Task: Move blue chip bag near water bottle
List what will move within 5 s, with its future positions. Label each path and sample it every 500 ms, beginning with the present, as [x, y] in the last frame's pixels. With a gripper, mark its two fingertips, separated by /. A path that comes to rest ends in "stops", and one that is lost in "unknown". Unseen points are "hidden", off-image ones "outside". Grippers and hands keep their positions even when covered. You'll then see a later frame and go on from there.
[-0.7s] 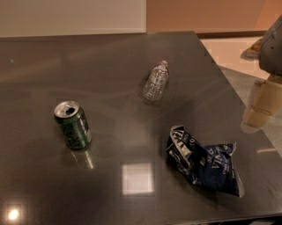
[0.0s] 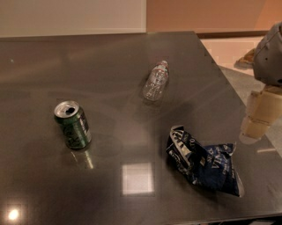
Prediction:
blue chip bag: [204, 163] [204, 163] [204, 163] [204, 163] [204, 156] [204, 144] [204, 133] [203, 103] [200, 88] [197, 83] [195, 88]
robot gripper: [248, 140]/[236, 65] [238, 167]/[223, 90] [229, 187]/[213, 111] [220, 191]/[209, 126] [216, 178]/[209, 130] [214, 156]/[211, 127] [212, 134]/[213, 125] [210, 104]/[211, 96] [206, 88]/[208, 82] [202, 83]/[204, 75] [198, 89]/[201, 74]

